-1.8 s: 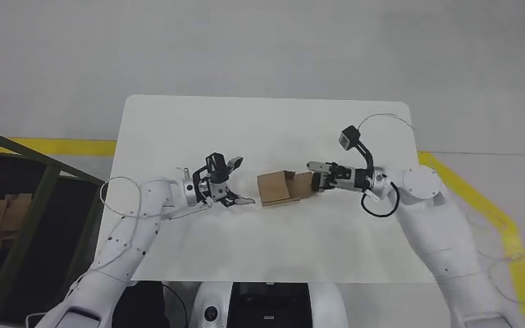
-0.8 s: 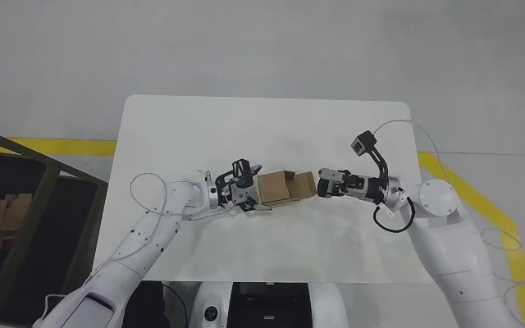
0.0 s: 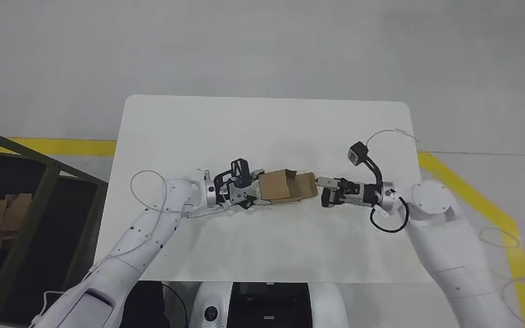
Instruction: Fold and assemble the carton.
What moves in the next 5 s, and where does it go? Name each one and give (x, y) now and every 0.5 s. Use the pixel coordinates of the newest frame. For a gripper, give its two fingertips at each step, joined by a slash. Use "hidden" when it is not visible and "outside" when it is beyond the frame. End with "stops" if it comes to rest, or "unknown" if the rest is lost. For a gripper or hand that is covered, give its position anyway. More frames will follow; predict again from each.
robot's right gripper: (318, 180)/(318, 195) (299, 198)/(303, 203) (296, 194)/(296, 194) (290, 193)/(290, 193) (288, 194)/(288, 194) (309, 176)/(309, 176) (298, 180)/(298, 180) (285, 187)/(285, 187) (292, 181)/(292, 181) (313, 191)/(313, 191) (295, 194)/(295, 195)

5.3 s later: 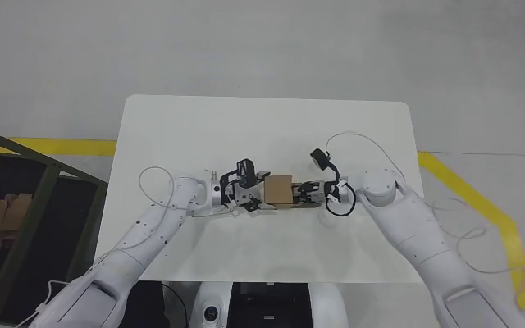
robot's right gripper: (286, 194)/(286, 194) (313, 180)/(313, 180) (322, 187)/(323, 189) (314, 190)/(321, 194) (312, 195)/(312, 195) (312, 190)/(312, 190) (303, 189)/(304, 189) (298, 189)/(309, 195) (297, 191)/(306, 203) (294, 191)/(296, 197) (296, 191)/(297, 194)

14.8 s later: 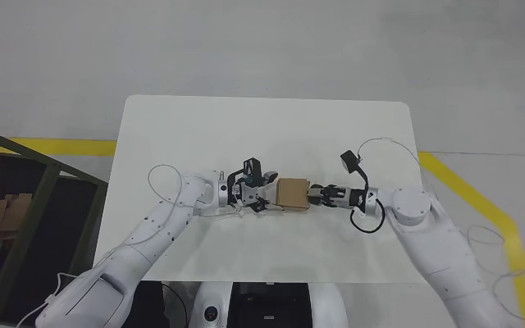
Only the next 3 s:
robot's left gripper: (277, 174)/(282, 212) (279, 175)/(284, 212) (281, 176)/(286, 212) (280, 175)/(286, 211) (271, 164)/(278, 207) (238, 127)/(258, 162) (204, 105)/(230, 122)
robot's right gripper: (306, 192)/(306, 192) (311, 193)/(311, 193) (302, 194)/(302, 194) (307, 191)/(308, 191) (315, 174)/(323, 185) (337, 140)/(348, 154) (375, 108)/(397, 120)

